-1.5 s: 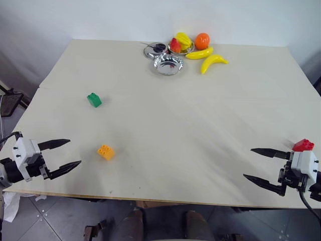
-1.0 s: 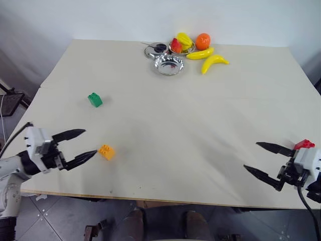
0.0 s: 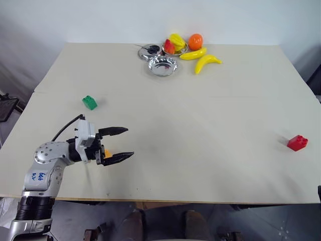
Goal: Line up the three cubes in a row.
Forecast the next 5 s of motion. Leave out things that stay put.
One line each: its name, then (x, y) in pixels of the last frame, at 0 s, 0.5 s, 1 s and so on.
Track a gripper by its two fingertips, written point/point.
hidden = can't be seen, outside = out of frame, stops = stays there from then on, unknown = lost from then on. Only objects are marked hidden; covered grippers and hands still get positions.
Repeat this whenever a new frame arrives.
red toy brick: (297, 143) (300, 144) (303, 146) (303, 146) (293, 142) (219, 137) (211, 139) (208, 139) (206, 139) (208, 140) (209, 140)
left gripper: (129, 130)/(134, 153) (131, 129)/(138, 153) (133, 128)/(141, 153) (131, 128)/(139, 153) (130, 126)/(138, 151) (126, 133)/(132, 158) (110, 131)/(119, 154) (89, 130)/(102, 150) (53, 139)/(72, 153) (66, 154)/(82, 169) (71, 128)/(90, 138)
right gripper: (320, 168)/(318, 186) (315, 154)/(306, 169) (309, 139)/(294, 153) (305, 137)/(290, 151) (298, 135)/(287, 144) (218, 129)/(215, 143) (216, 128)/(214, 145) (221, 122)/(220, 145) (224, 121)/(223, 147) (223, 123)/(220, 149) (222, 123)/(218, 149)

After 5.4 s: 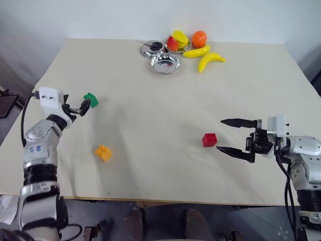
green toy brick: (91, 100) (91, 99) (96, 99) (104, 93) (129, 100) (153, 117) (177, 133) (181, 137) (180, 137) stops
left gripper: (68, 95)/(90, 99) (82, 96)/(101, 101) (91, 103)/(101, 105) (100, 95)/(107, 100) (124, 99)/(129, 109) (149, 115)/(152, 124) (174, 130)/(175, 139) (146, 135)/(150, 146) (92, 139)/(101, 153) (41, 150)/(56, 166) (66, 148)/(81, 162)
right gripper: (220, 122)/(216, 147) (220, 122)/(214, 147) (221, 125)/(214, 149) (222, 129)/(214, 153) (237, 131)/(229, 156) (248, 134)/(238, 159) (259, 137)/(248, 162) (247, 138)/(239, 164) (225, 138)/(222, 167) (206, 138)/(207, 171) (211, 142)/(212, 173)

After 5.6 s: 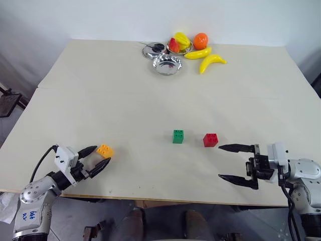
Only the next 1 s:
orange toy brick: (105, 152) (124, 140) (143, 136)
left gripper: (97, 146)/(111, 158) (119, 136)/(126, 147) (141, 131)/(143, 142)
right gripper: (218, 147)/(218, 175) (223, 151)/(221, 178) (231, 155)/(225, 182)

